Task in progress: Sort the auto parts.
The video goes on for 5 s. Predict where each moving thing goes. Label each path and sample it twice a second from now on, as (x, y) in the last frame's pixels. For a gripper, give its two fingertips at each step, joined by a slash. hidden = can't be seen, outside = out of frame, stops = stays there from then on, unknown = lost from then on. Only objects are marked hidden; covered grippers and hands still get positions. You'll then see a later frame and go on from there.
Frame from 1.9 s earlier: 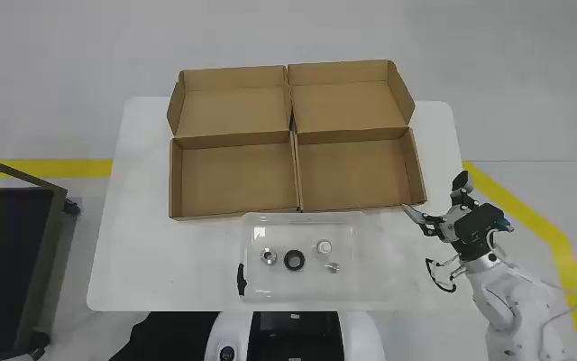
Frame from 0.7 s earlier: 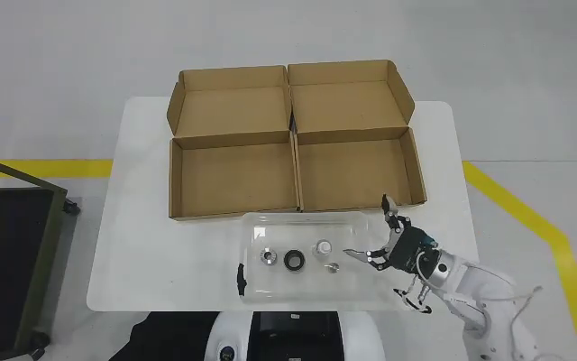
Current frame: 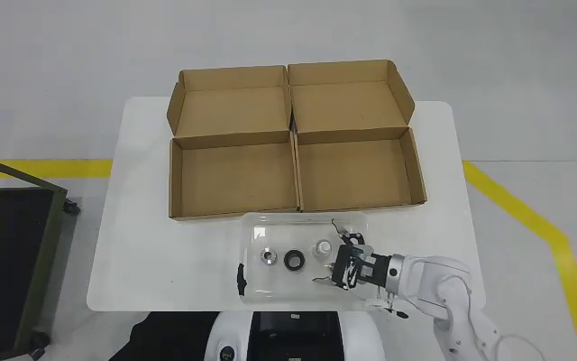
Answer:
white spray bottle: (323, 248) (323, 248) (325, 246) (325, 243) (336, 206) (350, 190) (342, 181) (334, 173) (327, 167) (320, 171) (316, 176)
robot's right gripper: (314, 283)/(331, 222) (314, 271)/(328, 225) (318, 252)/(322, 237) (316, 249)/(322, 231) (329, 214)/(336, 194) (345, 195)/(350, 175) (339, 187)/(346, 169) (325, 169)/(336, 158) (318, 167)/(328, 157) (307, 178)/(316, 168) (301, 190)/(337, 150)

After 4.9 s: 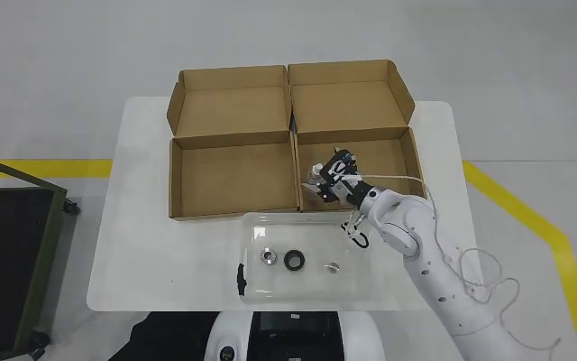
small bottle of yellow oil: (333, 267) (333, 267) hidden hidden hidden hidden hidden (316, 245) (307, 220) (332, 189) (331, 189)
robot's right gripper: (301, 187)/(334, 152) (311, 243)/(334, 182) (325, 281)/(337, 218) (328, 284)/(338, 224) (332, 286)/(336, 229) (330, 274)/(332, 246) (328, 264)/(328, 259) (313, 247)/(314, 241) (305, 222)/(307, 216) (334, 192)/(338, 184) (351, 187)/(355, 179)

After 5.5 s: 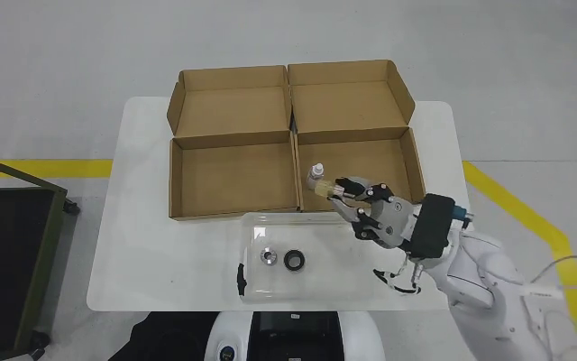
small bottle of yellow oil: (330, 190) (332, 182) (341, 175) hidden hidden (338, 179) stops
robot's right gripper: (331, 192)/(335, 185) (333, 184)/(336, 179) (339, 176)/(342, 172) (340, 176)/(343, 172) (332, 182)/(343, 169) (327, 181)/(345, 157) (324, 212)/(351, 166) (295, 265)/(309, 209) (287, 281)/(294, 228) (288, 281)/(293, 232) (286, 270)/(289, 242)

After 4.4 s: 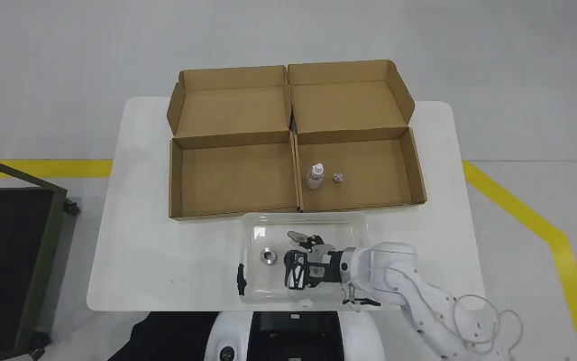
black cylindrical bushing: (294, 260) (291, 255) (287, 250) (284, 245) (279, 230) (289, 197) (312, 176) (298, 170) (276, 171) (274, 176) (273, 182)
robot's right gripper: (287, 283)/(292, 232) (286, 275)/(290, 238) (282, 268)/(284, 242) (278, 257)/(283, 230) (268, 246)/(276, 214) (278, 209)/(290, 175) (309, 188)/(322, 154) (286, 184)/(301, 154) (263, 179)/(278, 156) (260, 187)/(273, 167) (263, 189)/(275, 170)

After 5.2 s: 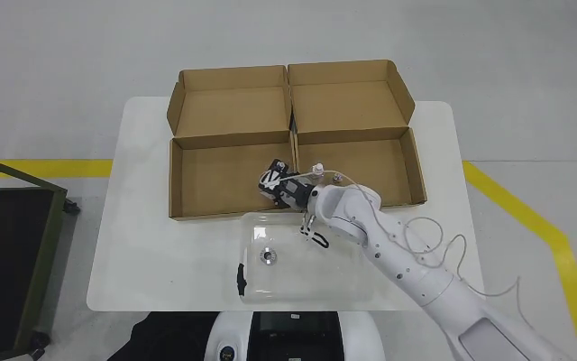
silver metal bushing: (269, 256) (269, 256) (269, 256) (269, 256) (269, 256) (269, 256) hidden (272, 244) (288, 222) (304, 204) (321, 193)
robot's right gripper: (262, 192)/(274, 172) (252, 203)/(281, 154) (263, 250)/(278, 188) (275, 277)/(283, 215) (270, 280)/(273, 230) (263, 274)/(264, 241) (262, 263)/(263, 246) (261, 254)/(264, 235) (268, 230)/(274, 208) (297, 213)/(304, 187) (317, 202)/(325, 176)

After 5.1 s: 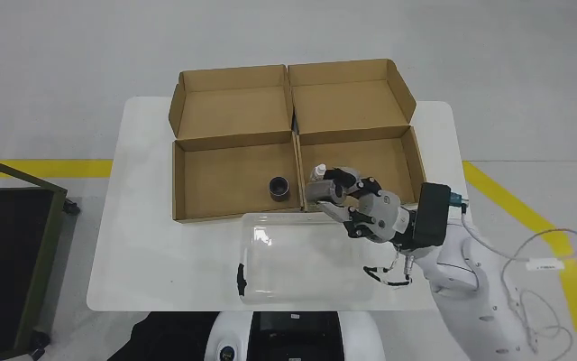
silver metal bushing: (325, 191) (299, 195) (271, 198) (252, 194) (247, 189) hidden hidden hidden (251, 191) stops
robot's right gripper: (319, 199)/(327, 174) (291, 202)/(299, 178) (256, 207)/(264, 187) (241, 199)/(248, 181) (239, 194)/(245, 178) (241, 198)/(246, 183) (239, 198)/(246, 178) (229, 200)/(246, 157) (244, 203)/(272, 143) (293, 193)/(336, 138) (351, 190)/(403, 149)

